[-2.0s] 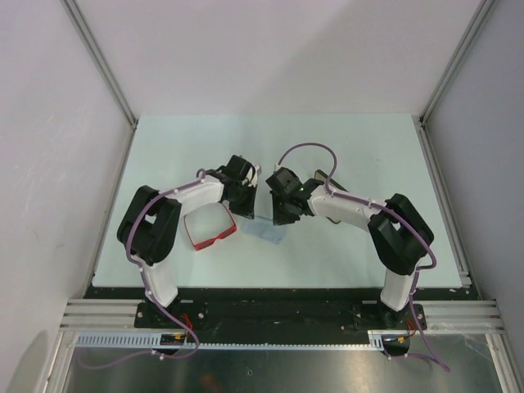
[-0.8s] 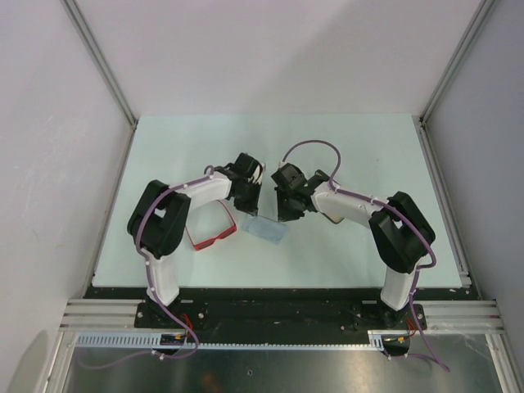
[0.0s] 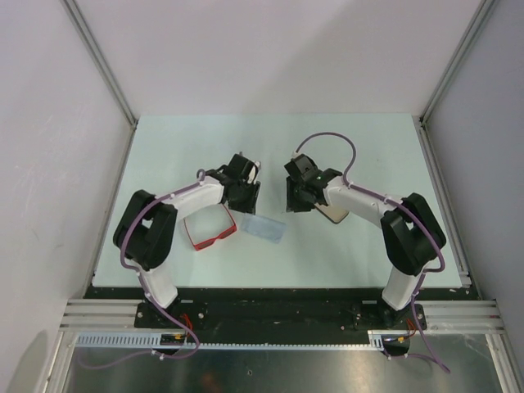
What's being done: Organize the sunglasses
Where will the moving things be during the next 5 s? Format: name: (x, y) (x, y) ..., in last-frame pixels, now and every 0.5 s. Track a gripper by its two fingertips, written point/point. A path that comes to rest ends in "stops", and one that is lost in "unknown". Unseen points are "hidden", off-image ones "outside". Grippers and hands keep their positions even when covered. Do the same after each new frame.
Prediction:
light blue cleaning cloth: (264, 228) (262, 228) (261, 227) (262, 227) (274, 231) (292, 234) stops
robot's left gripper: (246, 211)/(255, 213) (241, 218)/(251, 220) (239, 220)/(245, 222) (239, 220)/(244, 221) (237, 211)/(246, 213) (242, 209)/(254, 211) (243, 201)/(260, 203) (244, 201)/(261, 205) (241, 200)/(259, 203) (236, 200)/(254, 203) (237, 201)/(255, 204)
robot's right gripper: (288, 210)/(294, 210) (281, 228)/(293, 228) (277, 232)/(285, 233) (277, 232)/(277, 232) (298, 232)/(298, 232) (307, 234)/(320, 233) (321, 201)/(337, 203) (326, 176)/(341, 172) (325, 185)/(337, 178) (318, 188)/(328, 183) (303, 203)/(312, 200)

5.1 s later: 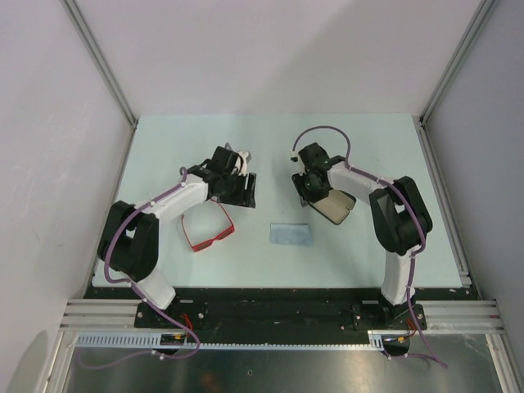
black glasses case with beige lining: (330, 200) (329, 200) (326, 198) (314, 194) (298, 192) (292, 194) stops
robot's left gripper: (237, 203)/(254, 205) (233, 201)/(250, 203) (228, 202)/(245, 204) (224, 201)/(242, 202) (220, 204)/(239, 203) (222, 200)/(241, 199) (252, 216)/(269, 216) (263, 237)/(276, 235) (268, 238)/(278, 235) (273, 234)/(277, 234) (272, 233)/(276, 232)
robot's right gripper: (303, 205)/(312, 202) (295, 202)/(307, 198) (294, 197)/(305, 197) (293, 193)/(293, 193) (266, 208)/(269, 206) (268, 200)/(285, 192) (304, 204)/(323, 204) (314, 229)/(331, 232) (311, 232)/(327, 236) stops

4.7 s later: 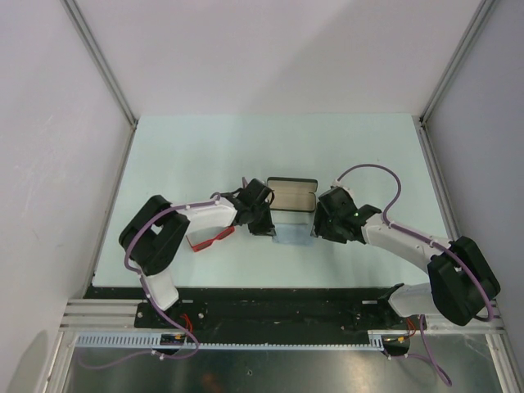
light blue cleaning cloth: (293, 234) (293, 234) (293, 234) (292, 234) (287, 235) (282, 238) (280, 239) (278, 240) (277, 240) (280, 235) (284, 220)
robot's left gripper: (273, 234)/(275, 234) (270, 233)/(276, 232) (274, 232)/(277, 231) (275, 232)/(275, 232) (269, 228)/(269, 228) (261, 239)/(261, 239) (260, 241)/(260, 241) (260, 242)/(260, 242) (260, 242)/(260, 242) (266, 231)/(266, 231) (274, 210)/(274, 210)
robot's right gripper: (313, 234)/(328, 237) (312, 232)/(328, 236) (313, 232)/(328, 236) (313, 232)/(328, 236) (314, 225)/(329, 230) (300, 236)/(314, 239) (293, 236)/(301, 237) (291, 235)/(294, 235) (294, 235)/(294, 235) (294, 232)/(294, 232) (299, 217)/(299, 217)

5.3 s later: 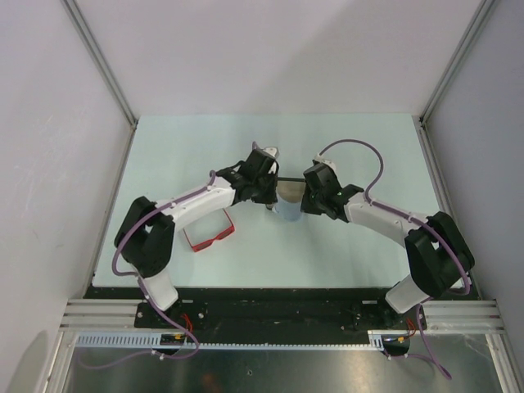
light blue cleaning cloth: (288, 210) (290, 204) stops
robot's left gripper: (276, 200)/(276, 200) (275, 195)/(275, 195) (275, 192)/(275, 192) (274, 193)/(274, 193) (274, 192)/(274, 192) (274, 188)/(274, 188) (274, 189)/(274, 189) (274, 193)/(274, 193) (273, 196)/(273, 196) stops
robot's right gripper: (303, 207)/(303, 207) (304, 199)/(304, 199) (303, 195)/(303, 195) (304, 195)/(304, 195) (305, 195)/(305, 195) (306, 192)/(306, 192) (307, 193)/(307, 193) (308, 196)/(308, 196) (308, 198)/(308, 198) (303, 195)/(311, 196) (306, 196)/(313, 197)

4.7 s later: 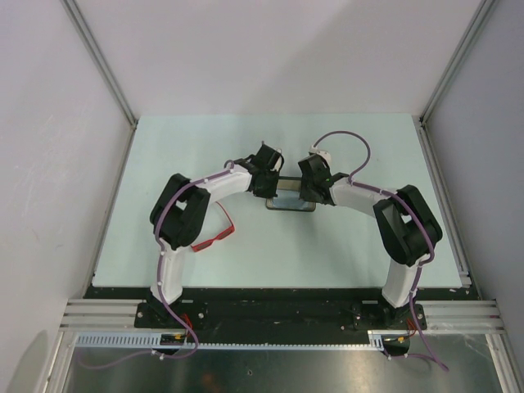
robot's right gripper: (304, 196)/(311, 196) (304, 194)/(312, 195) (301, 196)/(306, 197) (299, 201)/(300, 201) (299, 204)/(300, 204) (299, 202)/(300, 202) (301, 205)/(301, 205) (301, 205)/(301, 205) (303, 197)/(304, 197) (303, 207)/(304, 207) (304, 206)/(305, 206)

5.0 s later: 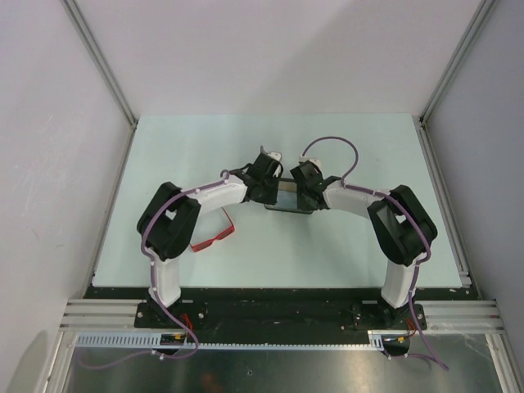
robot's left gripper: (269, 200)/(275, 201) (274, 196)/(276, 197) (273, 200)/(275, 200) (272, 201)/(273, 201) (270, 200)/(273, 201) (270, 196)/(273, 197) (274, 201)/(275, 201) (274, 204)/(275, 204) (274, 204)/(274, 204) (273, 202)/(278, 203) (255, 176)/(271, 178)
robot's right gripper: (304, 206)/(306, 206) (301, 199)/(303, 199) (301, 206)/(301, 206) (303, 205)/(303, 205) (303, 205)/(304, 205) (303, 196)/(304, 196) (300, 205)/(300, 205) (303, 208)/(303, 208) (310, 209)/(310, 209) (309, 199)/(311, 199) (305, 184)/(318, 185)

